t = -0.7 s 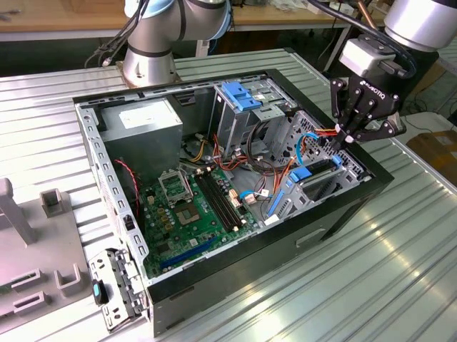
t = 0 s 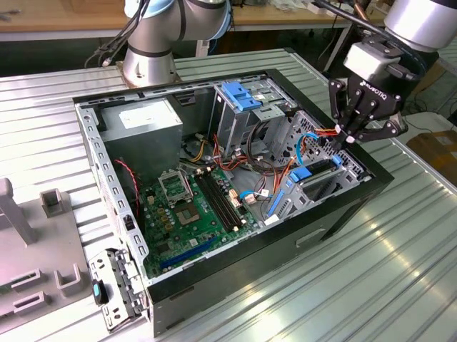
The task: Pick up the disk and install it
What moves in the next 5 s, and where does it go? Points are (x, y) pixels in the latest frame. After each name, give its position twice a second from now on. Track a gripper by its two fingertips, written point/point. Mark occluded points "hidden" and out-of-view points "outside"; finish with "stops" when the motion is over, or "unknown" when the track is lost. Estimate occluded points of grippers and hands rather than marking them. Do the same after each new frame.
gripper: (342, 144)/(343, 145) (342, 132)/(342, 133) (341, 130)/(346, 134) (340, 127)/(353, 136) (338, 127)/(351, 135) (337, 126)/(350, 133) (336, 127)/(350, 133) (336, 127)/(350, 133) (335, 128)/(350, 132) (333, 126)/(347, 129) (333, 126)/(347, 129)

